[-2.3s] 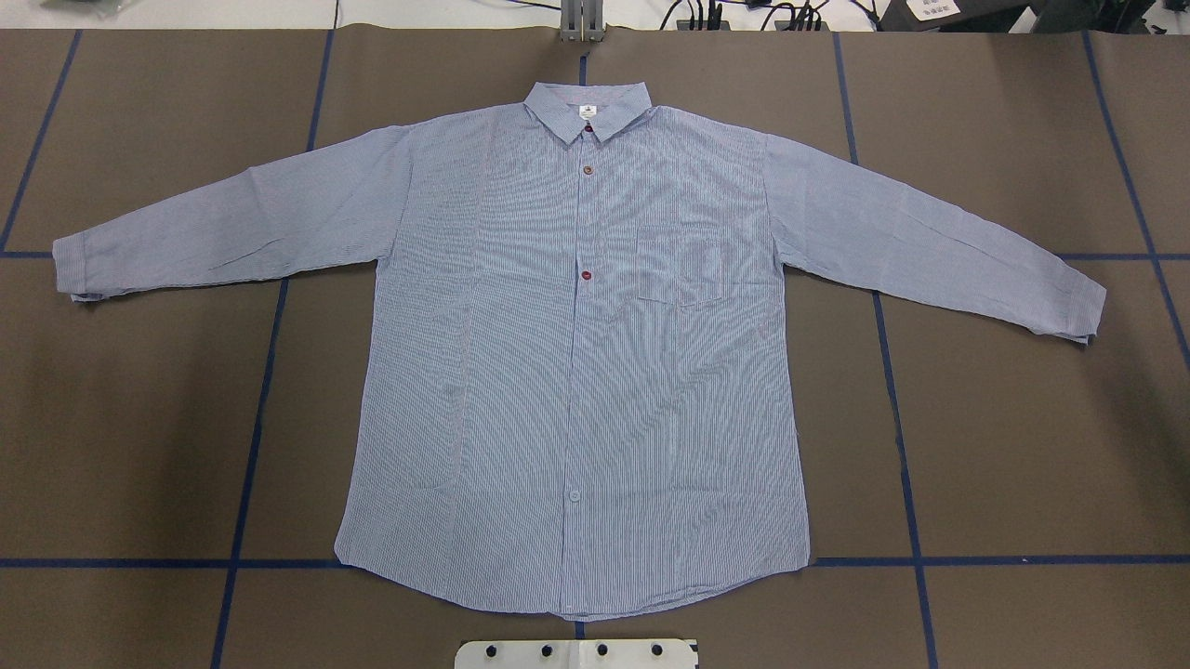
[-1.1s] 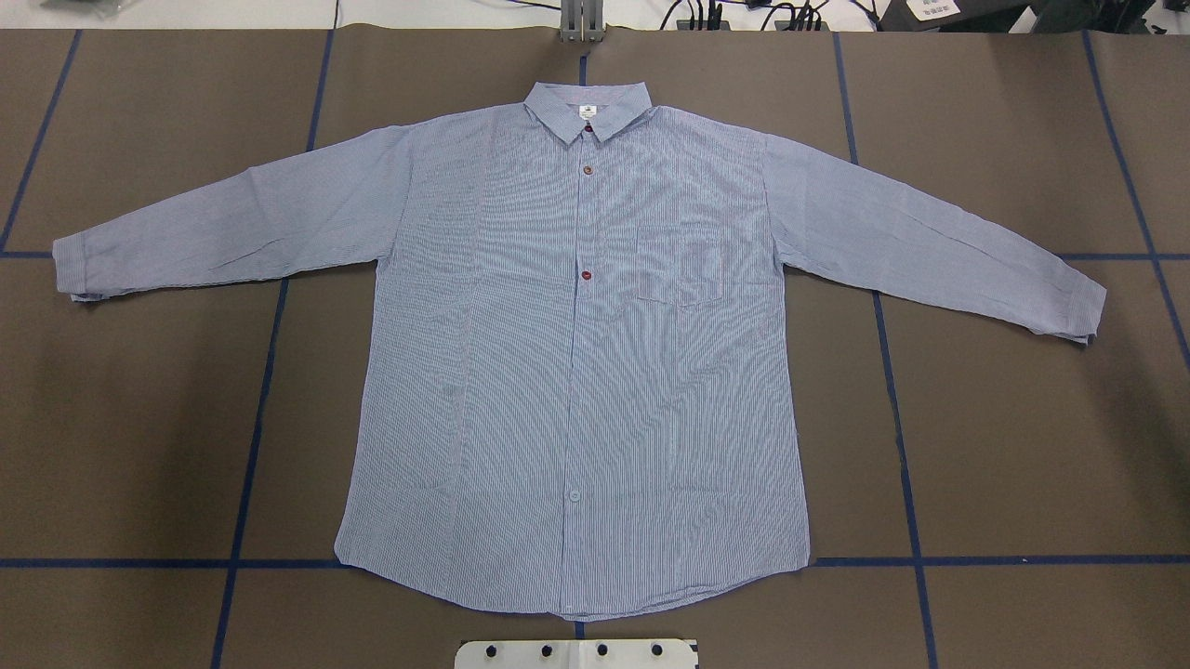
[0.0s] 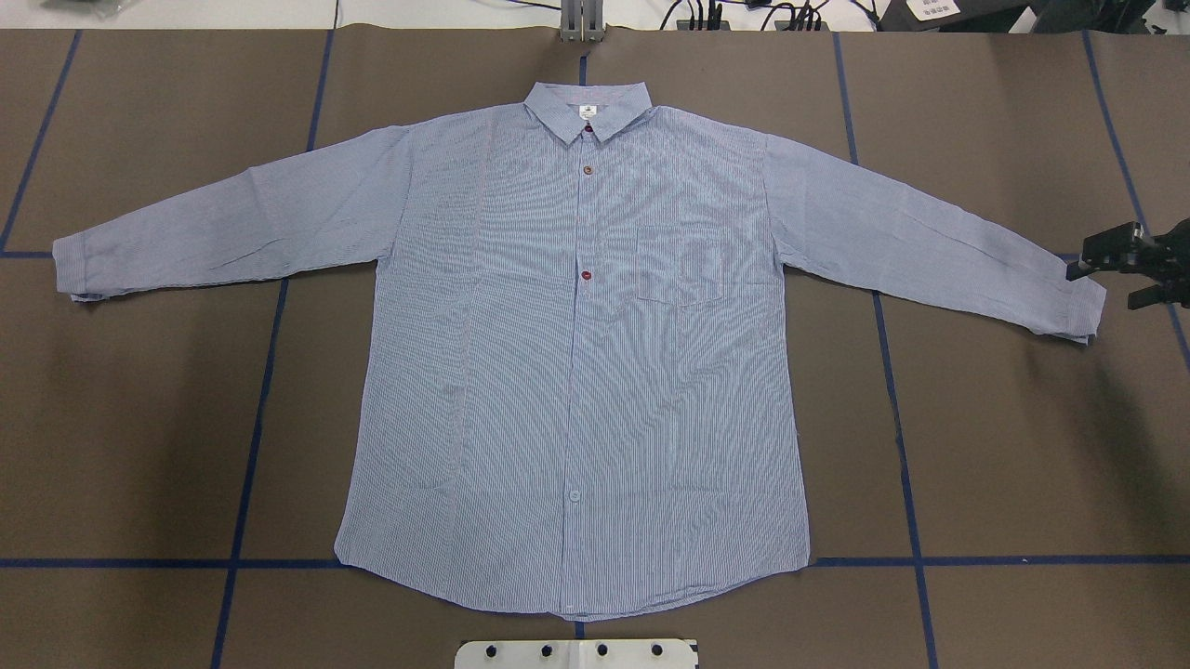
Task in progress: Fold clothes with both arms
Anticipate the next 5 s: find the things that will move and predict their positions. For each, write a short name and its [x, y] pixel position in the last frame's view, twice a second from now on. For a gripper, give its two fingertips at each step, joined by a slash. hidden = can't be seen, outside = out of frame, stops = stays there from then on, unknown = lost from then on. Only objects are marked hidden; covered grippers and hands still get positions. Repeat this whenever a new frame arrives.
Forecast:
light blue striped shirt: [580, 334] [580, 334] [580, 334] [580, 334] [580, 334] [580, 334] [577, 334] [572, 334] [561, 335] [549, 337] [546, 338]
robot's right gripper: [1072, 274]/[1130, 300] [1063, 304]/[1118, 335] [1065, 314]/[1117, 344] [1065, 316]/[1110, 342] [1064, 316]/[1102, 338] [1073, 322]/[1079, 326] [1053, 300]/[1054, 301] [955, 215]/[955, 215] [781, 189]/[781, 189] [588, 186]/[588, 186] [521, 191]/[521, 192]

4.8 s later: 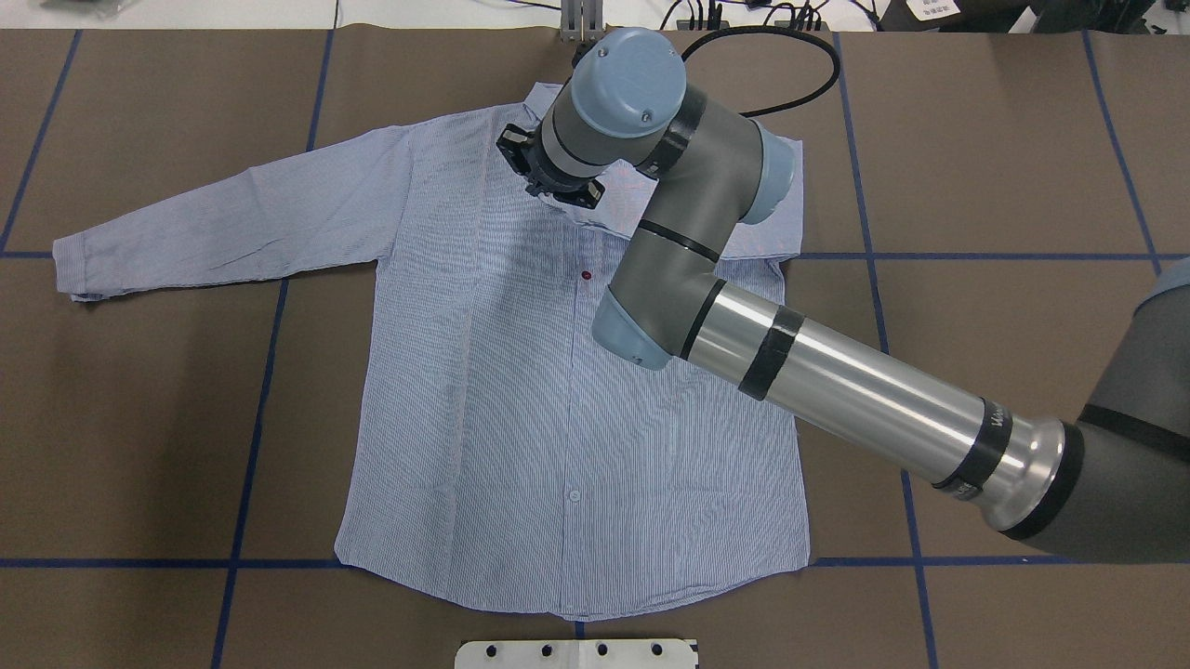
light blue striped shirt: [547, 338] [545, 338] [545, 338] [545, 338] [545, 338] [545, 338] [545, 338] [546, 338] [553, 340] [563, 342] [575, 348]
robot's left gripper: outside outside outside outside/[3, 232] [16, 281]/[70, 270] [34, 286]/[70, 278] [51, 287]/[80, 281] [68, 290]/[85, 287] [115, 248]/[115, 248] [263, 179]/[263, 179] [497, 190]/[497, 190]
robot's right gripper: [535, 188]/[535, 189] [512, 194]/[514, 196] [461, 178]/[507, 211] [504, 160]/[559, 204] [590, 150]/[641, 197] [608, 149]/[658, 196] [613, 147]/[663, 195] [614, 147]/[664, 194] [643, 140]/[693, 188] [796, 143]/[849, 186] [908, 157]/[965, 191]

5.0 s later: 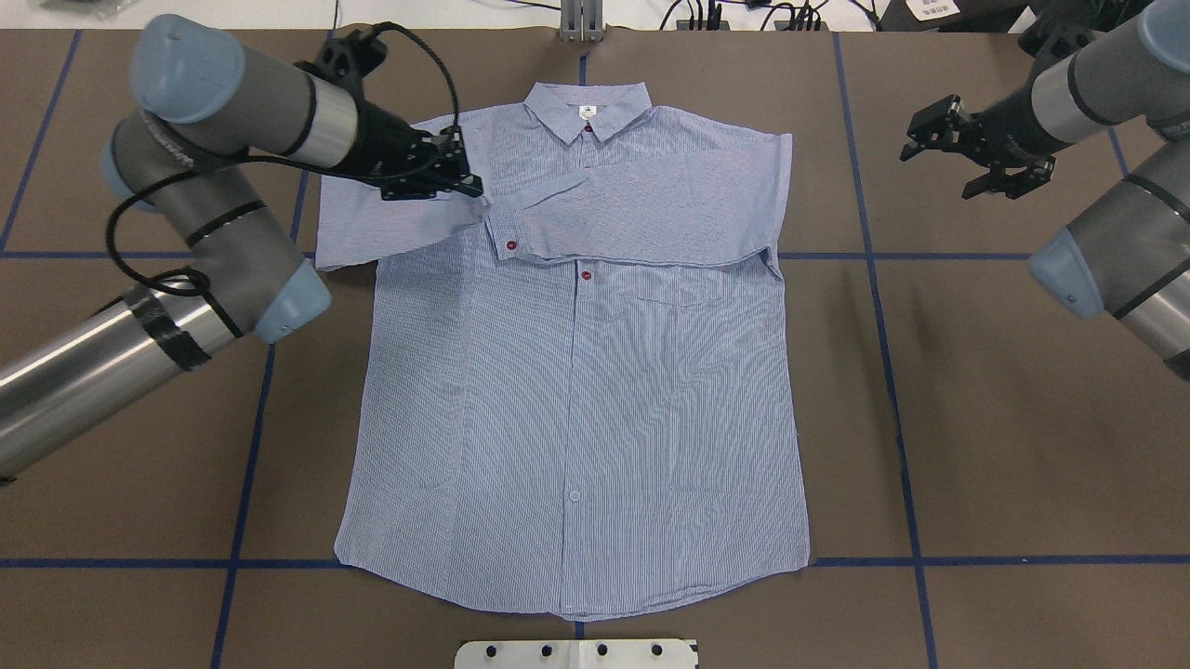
robot's left gripper: [481, 189]/[481, 189] [660, 211]/[660, 211] [720, 244]/[723, 242] [709, 257]/[744, 239] [621, 271]/[684, 238] [464, 249]/[523, 229] [393, 236]/[449, 227] [380, 243]/[436, 233] stops
robot's right gripper: [904, 156]/[961, 191] [935, 172]/[993, 203] [941, 176]/[999, 207] [937, 175]/[995, 207] [812, 236]/[868, 273] [726, 385]/[782, 428] [734, 503]/[793, 551] [761, 532]/[818, 580] [767, 535]/[818, 577] [770, 536]/[817, 575] [780, 542]/[812, 568]

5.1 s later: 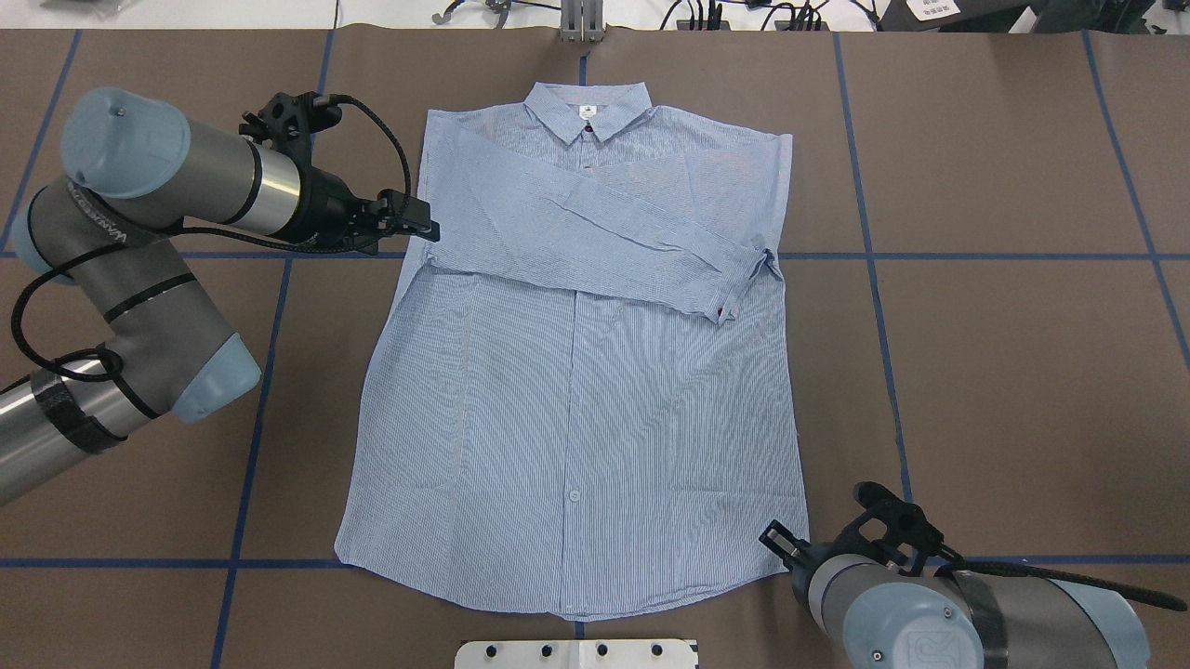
robot's left gripper: [381, 246]/[437, 234] [381, 248]/[437, 233] [376, 301]/[432, 279] [359, 451]/[415, 426] [351, 530]/[410, 500] [343, 550]/[401, 520] [340, 557]/[397, 527] [332, 563]/[389, 534] [332, 561]/[384, 536] [322, 556]/[369, 533] [323, 553]/[367, 532]
robot's right gripper: [781, 542]/[813, 568] [788, 548]/[806, 562] [793, 554]/[794, 554] stops

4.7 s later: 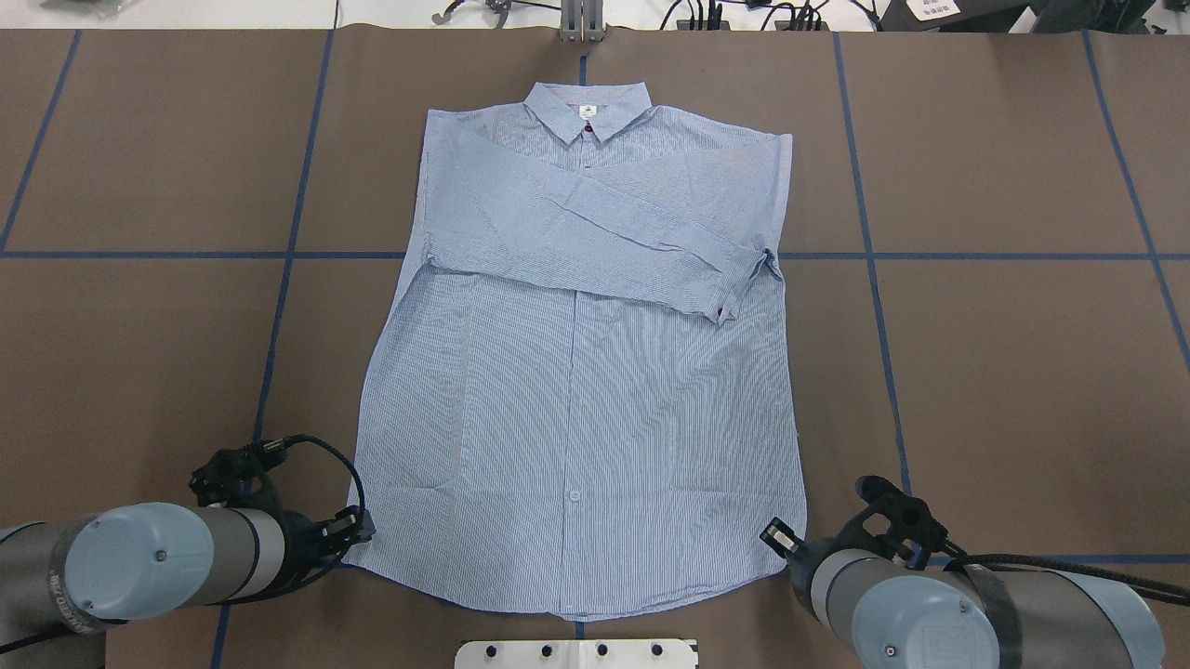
light blue striped shirt: [586, 357] [586, 357] [586, 357] [590, 358] [595, 359] [598, 360] [600, 335] [606, 278] [607, 246] [606, 233] [604, 229]
robot's left gripper: [320, 554]/[367, 531] [329, 551]/[365, 533] [348, 537]/[349, 537] [357, 535]/[358, 535] [367, 542]/[368, 541] [373, 546]/[374, 546] [383, 458]/[383, 458] [383, 338]/[383, 337] [362, 260]/[362, 259] [381, 203]/[382, 202] [401, 175]/[402, 175]
robot's right gripper: [792, 552]/[793, 552] [793, 552]/[794, 552] [794, 551]/[795, 552] [803, 549]/[804, 550] [841, 548]/[841, 549] [846, 531]/[847, 532] [831, 442]/[832, 443] [847, 318]/[848, 319] [860, 221]/[861, 222] [838, 165]/[839, 166] [816, 149]/[817, 150]

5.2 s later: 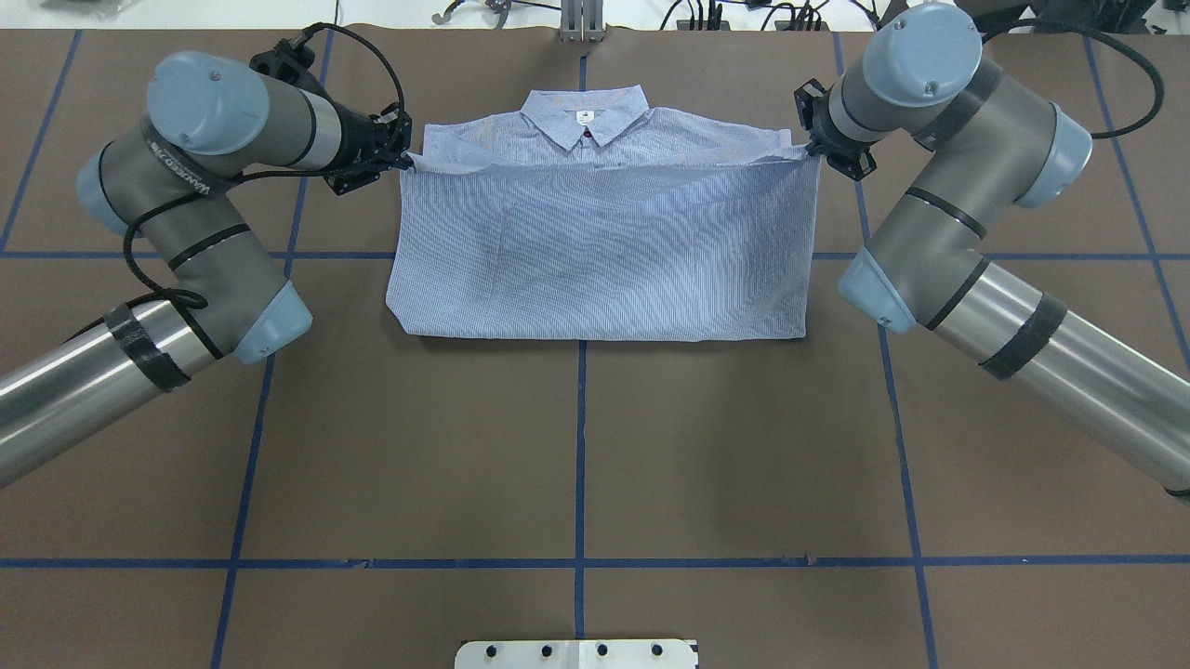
light blue striped shirt: [602, 227] [603, 221] [604, 217] [604, 217] [604, 217] [604, 217] [604, 217] [604, 217] [609, 220] [640, 265] [673, 318]
robot's left gripper: [407, 161]/[407, 161] [420, 137]/[420, 136] [405, 130]/[424, 117] [378, 135]/[416, 108] [365, 138]/[404, 110] [362, 140]/[401, 111] [363, 140]/[401, 112] [365, 140]/[403, 111] [365, 139]/[404, 110] [368, 136]/[406, 107] [383, 189]/[420, 154]
robot's right gripper: [814, 148]/[814, 149] [805, 141]/[805, 142] [800, 134]/[806, 140] [774, 88]/[810, 132] [789, 190]/[828, 243] [776, 256]/[811, 309] [777, 273]/[811, 321] [784, 284]/[808, 320] [796, 304]/[798, 307] [822, 365]/[823, 366] [824, 541]/[825, 542]

